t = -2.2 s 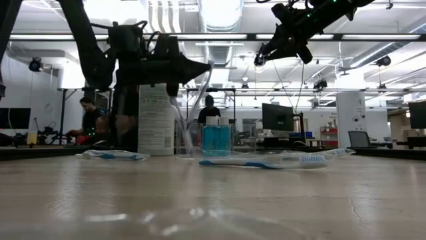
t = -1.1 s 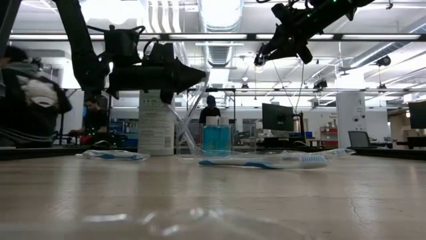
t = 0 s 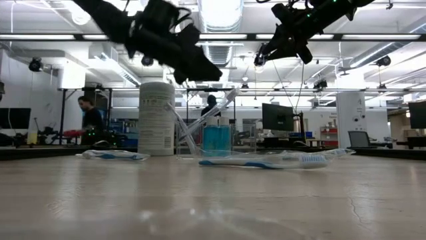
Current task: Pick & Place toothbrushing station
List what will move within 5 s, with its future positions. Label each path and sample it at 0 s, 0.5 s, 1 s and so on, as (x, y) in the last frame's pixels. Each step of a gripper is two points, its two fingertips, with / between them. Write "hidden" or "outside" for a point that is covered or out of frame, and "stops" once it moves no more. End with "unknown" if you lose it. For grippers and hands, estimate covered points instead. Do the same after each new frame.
wrapped grey toothbrush: (208, 115) (208, 115) (208, 115) (208, 115) (208, 115) (208, 108) (210, 104) (203, 107) (189, 115) (183, 118) (183, 117)
robot's left gripper: (219, 79)/(222, 75) (224, 78)/(228, 73) (234, 89)/(239, 85) (236, 96)/(241, 93) (237, 94)/(239, 93) (236, 82)/(236, 82) (237, 75)/(237, 75) (212, 66)/(213, 66) (188, 80)/(188, 79) (183, 82)/(186, 77) (180, 62)/(183, 52)

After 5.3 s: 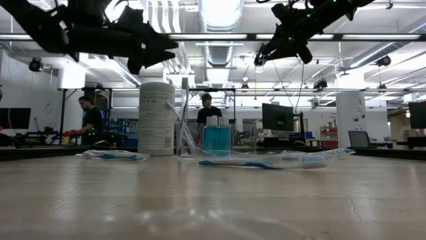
robot's left gripper: (175, 55)/(178, 45) (168, 50)/(171, 40) (162, 42)/(163, 31) (155, 46)/(155, 36) (159, 49)/(159, 41) (179, 61)/(180, 57) (212, 68)/(214, 65) (233, 93)/(235, 90) (240, 114)/(242, 112) (236, 123)/(238, 123) (230, 125)/(230, 125)

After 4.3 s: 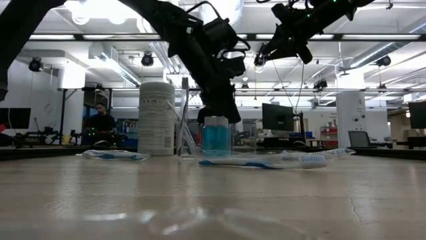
wrapped grey toothbrush: (182, 117) (181, 116) (171, 117) (157, 119) (164, 117) (171, 121) stops
wrapped pale toothbrush: (184, 128) (183, 128) (176, 126) (169, 122) (171, 125) (176, 126) stops
clear plastic organizer: (216, 141) (215, 141) (206, 140) (200, 139) stops
small blue mouthwash bottle: (211, 137) (209, 137) (198, 137) (188, 137) (192, 137) (195, 137) stops
small blue mouthwash bottle: (222, 137) (221, 137) (211, 136) (203, 135) (204, 137) (207, 137) stops
robot's left gripper: (236, 123)/(238, 122) (233, 123)/(234, 123) (218, 125)/(218, 125) (205, 127)/(205, 127) (217, 118)/(217, 118) (225, 105)/(225, 105) (225, 87)/(225, 87) (226, 55)/(230, 50) (193, 29)/(196, 16) (173, 53)/(175, 42) (170, 43)/(171, 30)
robot's right gripper: (262, 54)/(266, 59) (262, 53)/(266, 59) (262, 54)/(266, 59) (262, 54)/(266, 59) (262, 54)/(266, 59) (262, 53)/(266, 59) (262, 54)/(266, 59) (262, 54)/(266, 59) (262, 54)/(266, 59) (261, 52)/(265, 57) (248, 82)/(251, 88)

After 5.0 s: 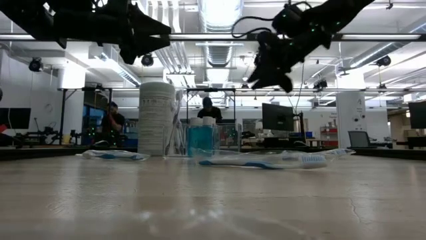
robot's left gripper: (170, 43)/(171, 30) (169, 44)/(170, 31) (154, 45)/(153, 35) (154, 47)/(153, 37) (154, 48)/(153, 38) (154, 48)/(153, 38) (153, 50)/(153, 38) (152, 55)/(152, 41) (150, 60)/(150, 47) stops
robot's right gripper: (248, 82)/(251, 88) (238, 63)/(240, 70) (229, 26)/(231, 35) (230, 2)/(231, 10) (250, 20)/(254, 27) (288, 45)/(296, 49) (310, 82)/(320, 81) (316, 102)/(326, 101) (327, 130)/(337, 130) (330, 146)/(340, 147) (329, 155)/(339, 156)

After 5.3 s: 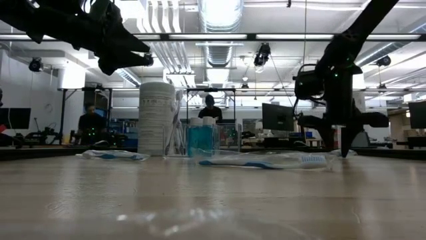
wrapped blue and white toothbrush: (317, 156) (316, 156) (300, 147) (262, 104) (228, 92) (218, 106) (225, 113) (223, 119) (221, 121) stops
robot's right gripper: (332, 157)/(342, 158) (338, 158)/(339, 158) (301, 137)/(302, 137) (258, 83)/(259, 84) (224, 73)/(224, 73) (206, 81)/(206, 81) (214, 91)/(214, 91) (213, 90)/(215, 91) (212, 90)/(217, 93) (224, 69)/(228, 72) (239, 50)/(243, 56)

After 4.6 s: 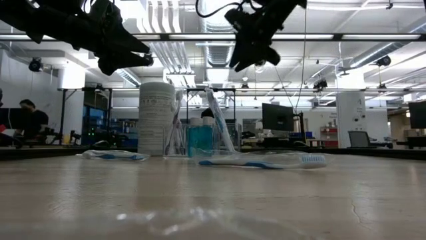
wrapped blue and white toothbrush: (262, 161) (262, 161) (262, 161) (262, 161) (262, 161) (262, 161) (262, 161) (262, 161) (261, 161) (264, 151) (260, 88)
robot's right gripper: (230, 67)/(235, 70) (245, 53)/(249, 59) (289, 50)/(293, 56) (330, 95)/(334, 100) (315, 100)/(314, 106) (309, 115)/(305, 121) (316, 140)/(310, 144) (329, 162)/(323, 166) (335, 169)/(333, 169) (342, 152)/(342, 152) (305, 78)/(305, 78)

